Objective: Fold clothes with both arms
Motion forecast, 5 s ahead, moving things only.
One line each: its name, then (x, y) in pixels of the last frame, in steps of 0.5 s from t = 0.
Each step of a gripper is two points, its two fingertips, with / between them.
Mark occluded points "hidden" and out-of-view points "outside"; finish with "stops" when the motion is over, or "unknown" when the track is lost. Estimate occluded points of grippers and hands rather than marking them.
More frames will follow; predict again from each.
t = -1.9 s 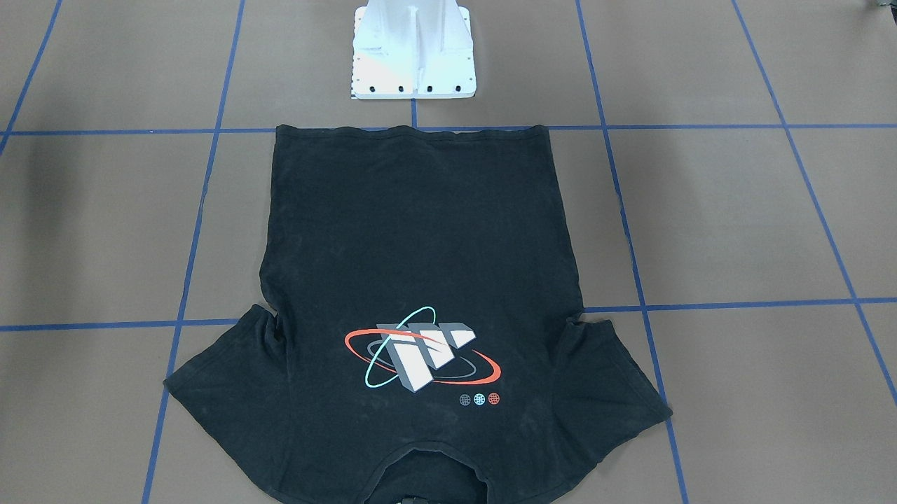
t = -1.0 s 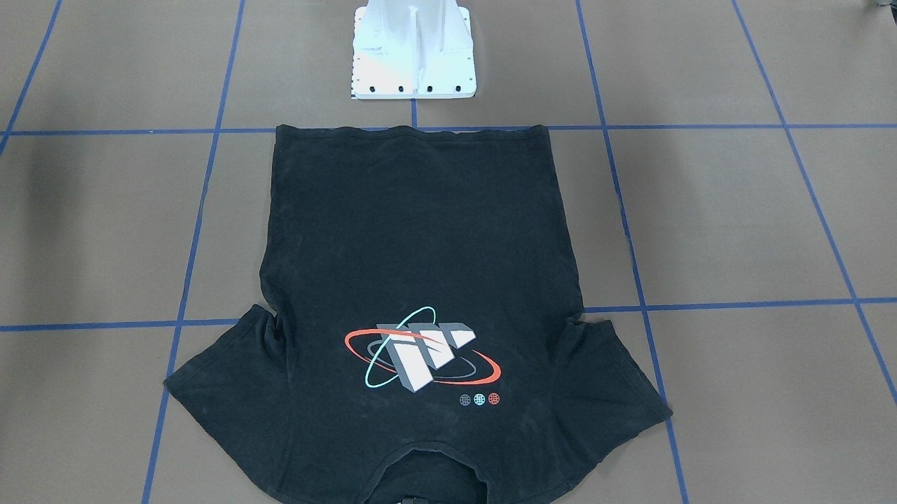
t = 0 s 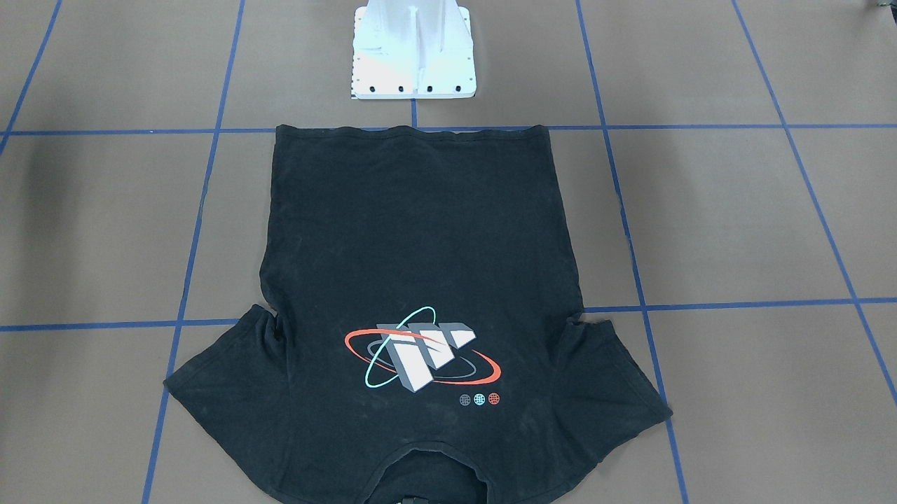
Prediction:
robot's right gripper: outside outside (73, 301)/(18, 301) (184, 369)/(136, 356) (207, 390)/(164, 376) (195, 396)/(154, 382) (189, 397)/(150, 383) (185, 396)/(151, 383) (179, 394)/(160, 386) (173, 390)/(172, 390) (203, 384)/(203, 384)

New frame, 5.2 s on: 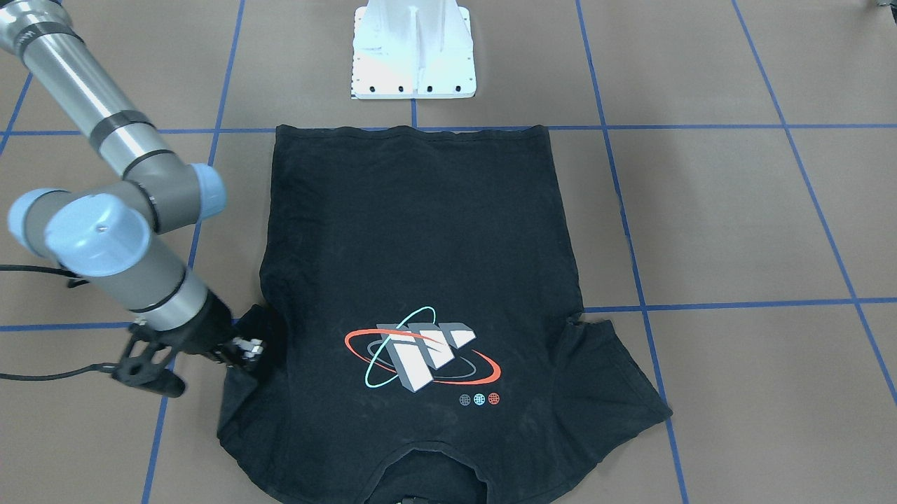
robot's left gripper: outside outside outside outside outside outside outside/(856, 218) (810, 293)/(752, 273) (782, 390)/(727, 370) (728, 415)/(685, 398) (716, 422)/(688, 411)
robot's right gripper: (252, 375)/(252, 375) (326, 365)/(325, 365) (335, 363)/(334, 363) (335, 363)/(335, 363) (335, 365)/(334, 365) (350, 368)/(327, 364) (361, 372)/(307, 362) (290, 370)/(238, 357) (244, 339)/(196, 328) (235, 328)/(186, 318) (232, 327)/(183, 317)

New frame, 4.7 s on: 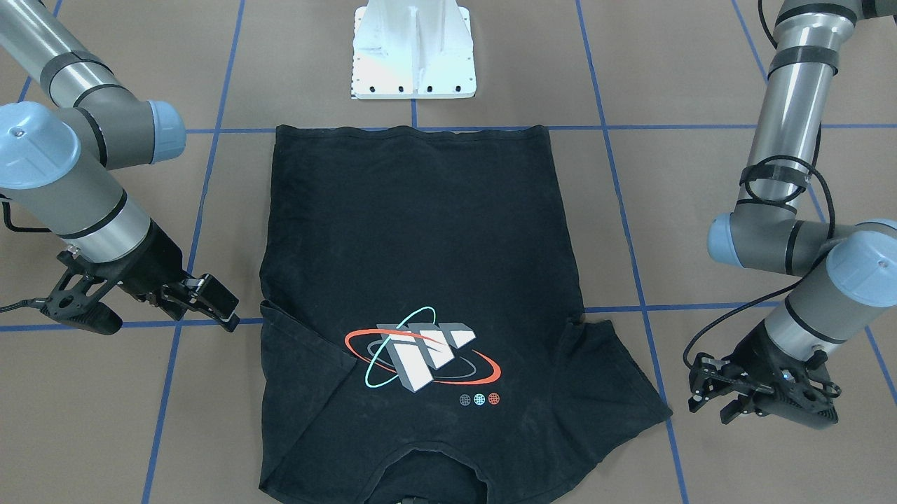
robot's left gripper: (720, 417)/(690, 406) (711, 420)/(683, 410) (696, 412)/(670, 401) (686, 416)/(663, 406) (681, 419)/(658, 410) (673, 418)/(654, 410) (665, 417)/(662, 415) (657, 417)/(657, 417) (628, 387)/(628, 387) (546, 373)/(546, 373) (516, 385)/(516, 385)

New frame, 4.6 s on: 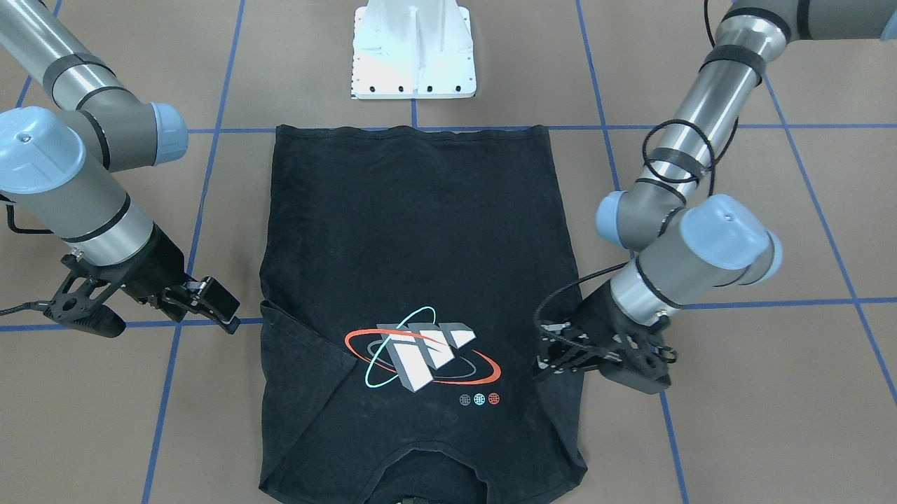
robot's left gripper: (538, 374)/(538, 374) (516, 387)/(516, 387) (515, 406)/(515, 406) (517, 412)/(517, 412) (517, 412)/(502, 409) (541, 380)/(496, 366) (586, 303)/(545, 285) (584, 283)/(542, 265) (585, 285)/(542, 267) (582, 287)/(538, 269) (576, 288)/(532, 270)
robot's right gripper: (234, 329)/(185, 319) (233, 329)/(184, 319) (231, 332)/(183, 321) (232, 332)/(183, 322) (233, 332)/(184, 322) (234, 332)/(187, 319) (258, 267)/(221, 245) (282, 189)/(255, 161) (289, 153)/(271, 126) (303, 148)/(285, 123) (286, 145)/(269, 121)

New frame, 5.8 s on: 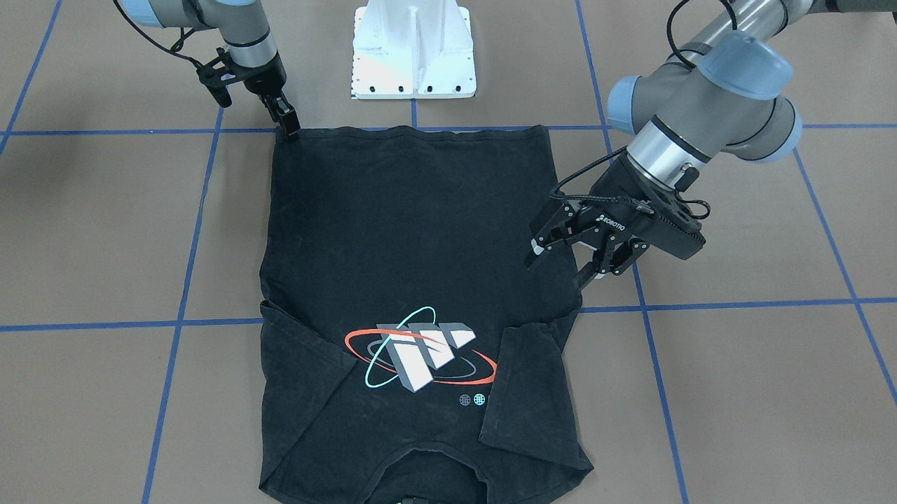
robot's left gripper: (574, 286)/(530, 268) (574, 286)/(529, 267) (575, 282)/(530, 264) (611, 238)/(575, 228) (581, 171)/(557, 172) (560, 134)/(538, 140) (552, 120)/(532, 127) (551, 121)/(532, 129) (549, 124)/(533, 130) (546, 127)/(537, 131) (541, 127)/(541, 127)
robot's right gripper: (295, 142)/(279, 122) (290, 133)/(289, 131) (292, 128)/(291, 128) stops

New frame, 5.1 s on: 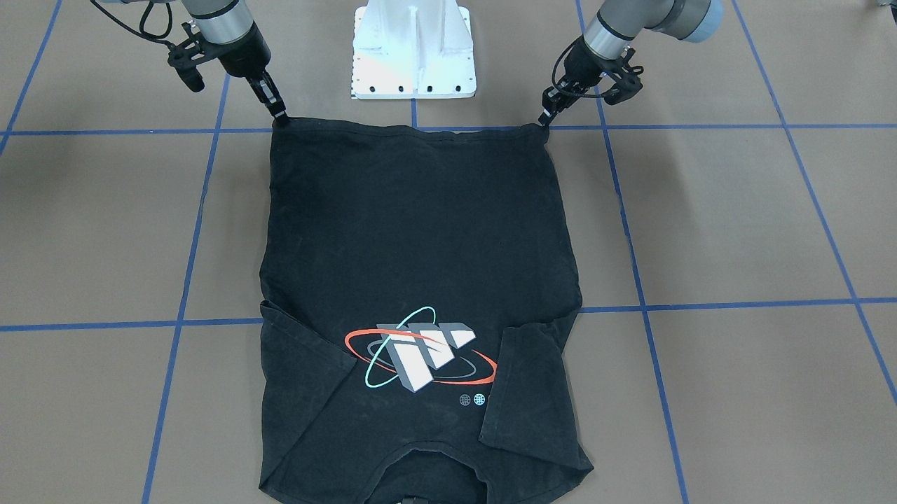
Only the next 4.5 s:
black printed T-shirt: (419, 319) (419, 311) (419, 301) (418, 287) (417, 273) (417, 289) (418, 321) (421, 328) (423, 336) (425, 342)
robot's left gripper: (540, 124)/(540, 124) (536, 102)/(536, 102) (533, 67)/(533, 67) (530, 40)/(530, 40) (525, 40)/(525, 40) (523, 106)/(523, 106) (577, 186)/(577, 186) (620, 224)/(620, 224) (615, 278)/(615, 278) (625, 333)/(625, 333)
robot's right gripper: (285, 125)/(285, 125) (284, 118)/(284, 118) (276, 96)/(276, 96) (272, 70)/(272, 70) (270, 65)/(270, 64) (276, 144)/(276, 144) (252, 212)/(252, 212) (239, 258)/(239, 258) (242, 307)/(242, 307) (241, 351)/(241, 350)

